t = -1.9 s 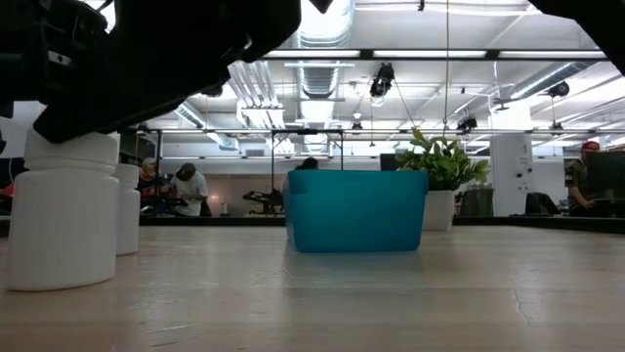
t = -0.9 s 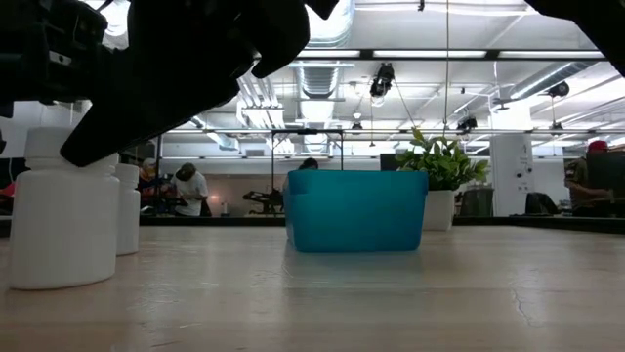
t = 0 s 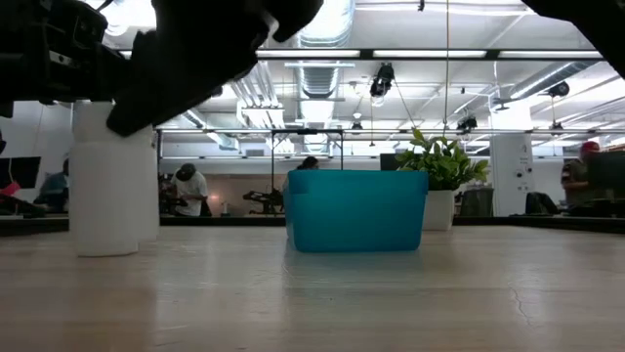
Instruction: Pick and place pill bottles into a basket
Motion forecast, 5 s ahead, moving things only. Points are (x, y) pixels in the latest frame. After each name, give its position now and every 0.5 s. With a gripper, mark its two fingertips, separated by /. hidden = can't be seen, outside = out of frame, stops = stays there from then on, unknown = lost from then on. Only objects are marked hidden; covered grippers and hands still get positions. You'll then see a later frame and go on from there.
white pill bottle: (114, 172) (149, 146) (166, 86) (206, 72) (284, 65) (325, 119) (367, 172) (379, 181) (388, 187) hidden (389, 204)
robot's left gripper: (170, 78)/(170, 78) (170, 78)/(170, 78) (170, 78)/(170, 78) (170, 78)/(170, 78) (171, 80)/(171, 80) (171, 80)/(171, 80) (171, 80)/(171, 80) (175, 91)/(175, 91) stops
robot's right gripper: (120, 130)/(114, 138) (151, 105)/(146, 114) (169, 48)/(164, 60) (203, 31)/(197, 44) (303, 37)/(296, 47) (348, 100)/(341, 104) (368, 146)/(361, 147) (384, 153)/(377, 155) (388, 163)/(380, 164) (384, 191)/(376, 191) (392, 179)/(383, 179)

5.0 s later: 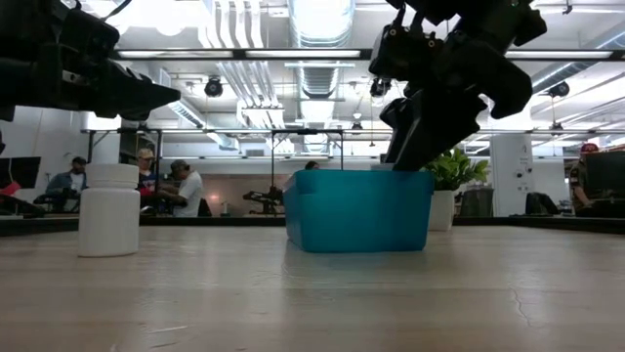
robot's right gripper: (392, 179)/(383, 179) (401, 186)/(389, 186) (399, 177)/(386, 178) (407, 155)/(395, 157) (428, 175)/(416, 175) (427, 177)/(416, 176) (418, 173)/(408, 173) (426, 176)/(417, 176) (420, 155)/(413, 156) (436, 181)/(428, 181) (420, 176)/(413, 176)

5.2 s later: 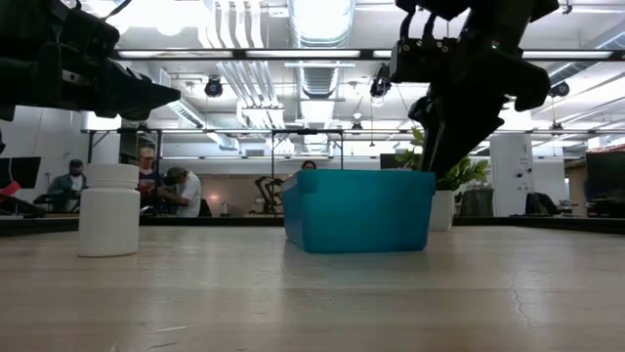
robot's left gripper: (175, 88)/(175, 88) (175, 88)/(175, 88) (175, 88)/(175, 88) (180, 83)/(180, 83) (195, 85)/(189, 82) (196, 75)/(184, 70) (196, 70)/(183, 66) (198, 81)/(184, 79) (202, 72)/(185, 68) (216, 86)/(182, 79) (183, 116)/(132, 104)
robot's right gripper: (429, 180)/(422, 180) (416, 175)/(409, 176) (413, 166)/(407, 166) (369, 105)/(369, 105) (358, 93)/(359, 94) (356, 91)/(357, 92) (407, 20)/(404, 26) outside/(455, 0) (469, 10)/(463, 17) stops

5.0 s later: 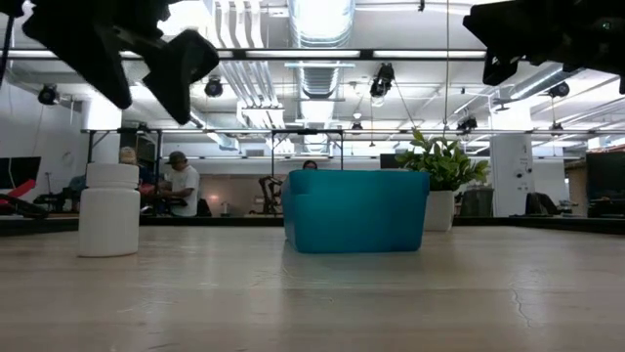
white pill bottle: (109, 210) (109, 210) (109, 210) (121, 200) (134, 187) (167, 162) (224, 122) (259, 108) (287, 128) (310, 148) (317, 166)
robot's left gripper: (181, 121)/(129, 109) (155, 179)/(96, 178) (153, 184)/(97, 187) (144, 186)/(98, 189) (138, 181)/(106, 182) (187, 128)/(159, 126) (240, 100)/(220, 98) (267, 92)/(252, 88) (295, 110)/(282, 106) (313, 130)/(301, 130) (320, 147)/(309, 148)
robot's right gripper: (468, 13)/(463, 19) (467, 19)/(462, 25) (467, 19)/(462, 25) (467, 20)/(462, 26) (467, 20)/(462, 26) (467, 22)/(462, 28) (466, 23)/(461, 29) (466, 24)/(461, 29) (463, 32)/(458, 37) (459, 43)/(455, 48) (457, 47)/(453, 51)

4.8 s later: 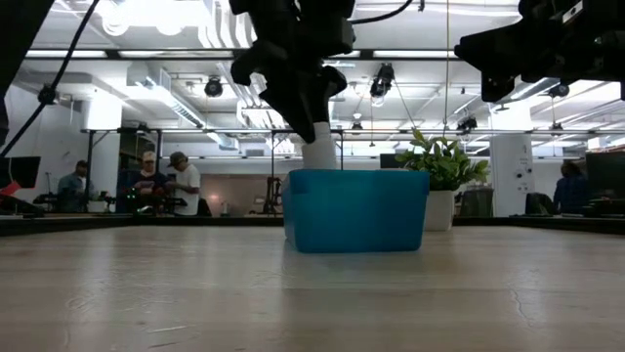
white pill bottle: (318, 155) (314, 179) hidden hidden hidden hidden hidden hidden hidden hidden hidden
teal plastic basket: (355, 210) (355, 210) (349, 210) (343, 210) stops
robot's left gripper: (323, 136)/(312, 137) (317, 159)/(306, 161) (309, 174)/(298, 177) (310, 192)/(297, 197) (312, 190)/(298, 197) (326, 172)/(312, 178) (310, 134)/(294, 136) (270, 82)/(242, 77) (198, 77)/(158, 67) (143, 69)/(80, 51) (62, 41)/outside
robot's right gripper: (457, 45)/(453, 50) (457, 47)/(453, 51) (457, 47)/(453, 52) (457, 51)/(453, 56) (457, 51)/(453, 56) (457, 53)/(453, 58) (457, 55)/(453, 60) (456, 60)/(452, 65) stops

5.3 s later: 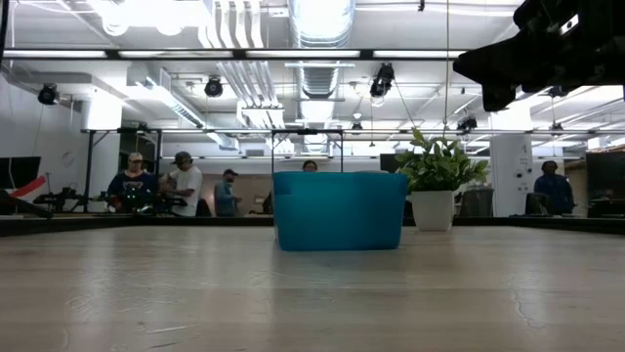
robot's left gripper: outside outside outside outside outside outside outside outside outside outside (117, 127)/(65, 121)

